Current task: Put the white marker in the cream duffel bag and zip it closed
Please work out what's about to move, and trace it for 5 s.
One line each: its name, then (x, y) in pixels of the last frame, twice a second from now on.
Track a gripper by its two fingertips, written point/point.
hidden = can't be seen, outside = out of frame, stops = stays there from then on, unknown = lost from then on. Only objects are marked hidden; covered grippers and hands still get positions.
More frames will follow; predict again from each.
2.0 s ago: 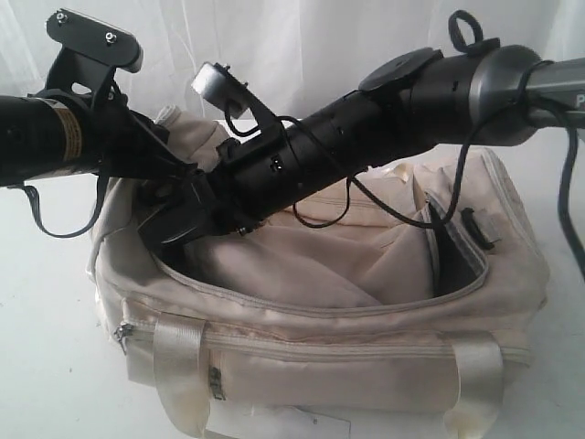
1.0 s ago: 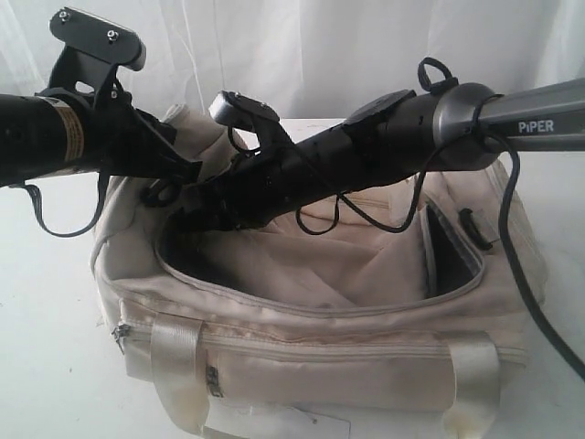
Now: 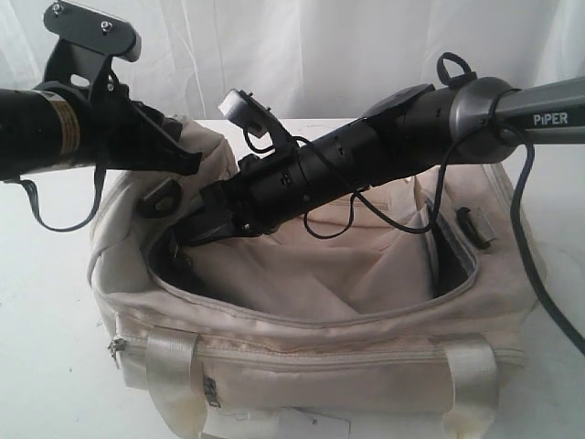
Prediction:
cream duffel bag: (311, 287) (310, 289) (308, 291) (307, 290) (308, 289) (307, 286) (306, 282) (305, 280) (304, 278) (298, 273) (296, 272)
robot's left gripper: (147, 76)/(175, 81) (137, 73)/(184, 76) (165, 103)/(174, 104) (154, 98)/(163, 98) (153, 105)/(162, 105) (143, 95)/(152, 95) (144, 85)/(152, 85) (141, 80)/(149, 79) (140, 79)/(149, 79) (135, 77)/(143, 76) (127, 76)/(135, 75)
robot's right gripper: (173, 239)/(179, 239) (171, 244)/(176, 244) (164, 237)/(169, 237) (161, 232)/(167, 232) (157, 233)/(163, 233) (152, 230)/(158, 230) (160, 224)/(166, 223) (147, 228)/(154, 228) (136, 239)/(143, 238) (133, 271)/(146, 268) (125, 288)/(147, 282)

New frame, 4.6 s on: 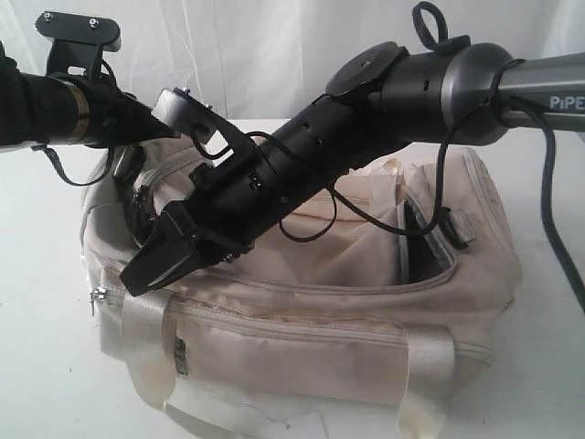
robot's left gripper: (127, 75)/(136, 74) (127, 76)/(135, 76) (132, 74)/(141, 74) (133, 74)/(141, 74) (139, 72)/(148, 72) (137, 61)/(145, 61) (135, 58)/(144, 57) (135, 55)/(144, 55) (133, 57)/(141, 56) (131, 68)/(139, 68) (123, 69)/(131, 69)
robot's right gripper: (125, 287)/(144, 281) (133, 276)/(155, 271) (131, 246)/(154, 238) (151, 247)/(173, 237) (147, 232)/(170, 223) (131, 248)/(155, 238) (140, 259)/(145, 258) (147, 217)/(148, 217) (167, 253)/(168, 253) (126, 303)/(127, 303) (207, 328)/(207, 327)

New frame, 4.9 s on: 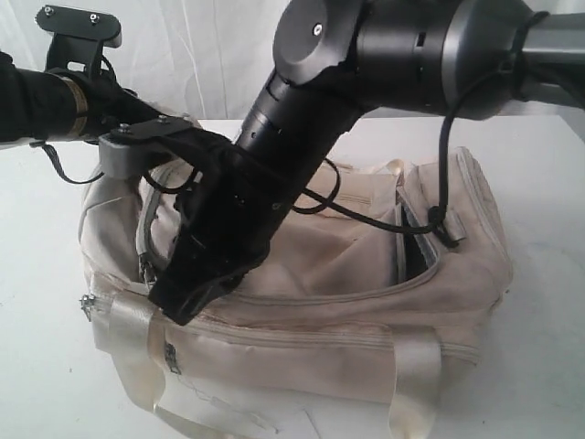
robot's right gripper: (166, 322)/(167, 321) (178, 275)/(182, 271) (128, 313)/(151, 303) (147, 316)/(169, 305) (146, 315)/(167, 305) (138, 303)/(160, 294) (136, 312)/(146, 309) (172, 319)/(173, 318) (210, 303)/(211, 302) (276, 301)/(277, 300) (279, 283)/(280, 282)

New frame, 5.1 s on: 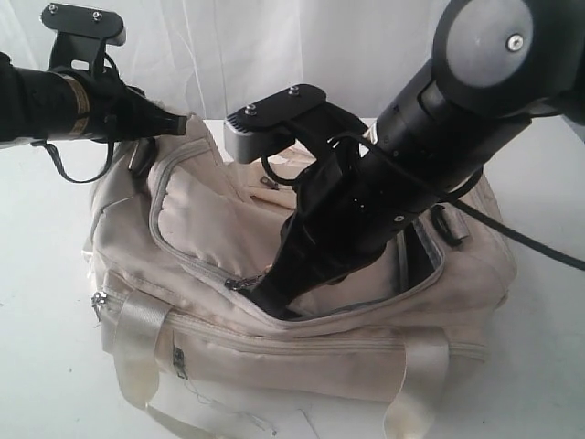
cream duffel bag: (294, 270) (294, 270) (294, 270) (294, 270) (295, 270) (295, 270) (299, 268) (305, 264) (306, 261) stops
robot's left gripper: (133, 66)/(145, 66) (74, 7)/(116, 11) (41, 90)/(82, 122) (126, 192)/(140, 253) (146, 249)/(153, 324) (156, 250)/(162, 337) (171, 234)/(174, 314) (186, 245)/(187, 265) (180, 234)/(182, 253) (175, 227)/(178, 246) (174, 226)/(177, 244)
robot's right gripper: (279, 282)/(280, 281) (272, 276)/(273, 275) (270, 272)/(271, 270) (269, 272)/(270, 271) (269, 271)/(270, 270) (266, 269)/(267, 267) (263, 265)/(264, 264) (263, 265)/(264, 264) (315, 267)/(316, 266) (449, 226)/(450, 225) (526, 202)/(527, 201)

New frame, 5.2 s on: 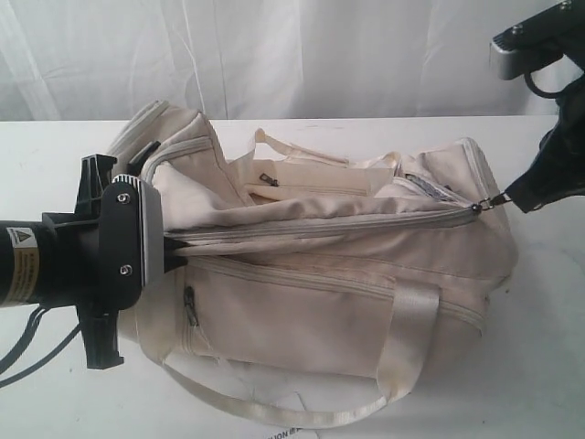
robot's left gripper: (174, 226)/(178, 244) (179, 228)/(182, 247) (183, 173)/(202, 239) (205, 182)/(223, 255) (262, 137)/(287, 202) (319, 174)/(343, 241) (345, 178)/(368, 242) (383, 216)/(387, 229) (387, 234)/(390, 248) (391, 240)/(394, 254) (380, 270)/(383, 284)
robot's right gripper: (542, 192)/(543, 191) (523, 184)/(524, 183) (499, 181)/(500, 180) (491, 178)/(492, 178) (485, 178)/(487, 177) (484, 176)/(485, 176) (481, 174)/(482, 173) (478, 175)/(479, 174) (482, 163)/(483, 162) (492, 137)/(493, 136) (477, 126)/(478, 124)

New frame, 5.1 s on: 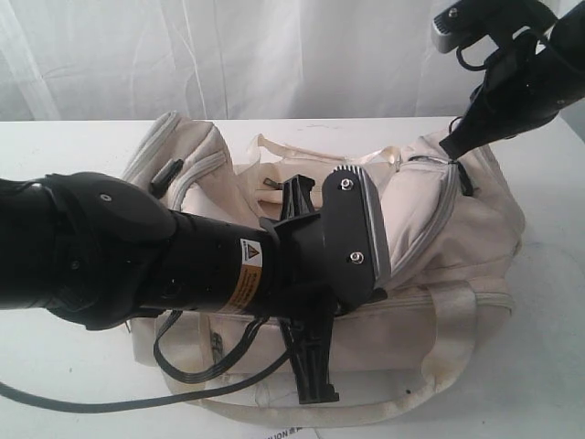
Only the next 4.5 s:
cream duffel bag: (318, 254) (318, 254) (318, 254) (312, 253) (306, 253) stops
robot's left gripper: (379, 270)/(382, 284) (377, 267)/(380, 281) (376, 277)/(379, 291) (365, 260)/(369, 274) (322, 170)/(341, 213) (312, 95)/(355, 154) outside/(228, 25) (110, 63)/(114, 66) (29, 125)/(34, 127) outside
robot's right gripper: (474, 125)/(475, 123) (453, 109)/(454, 108) (437, 113)/(451, 104) (428, 138)/(453, 124) (434, 112)/(464, 99) (451, 119)/(482, 106) (462, 114)/(494, 104) (510, 119)/(511, 119) (569, 207)/(569, 207) (567, 209)/(568, 209)

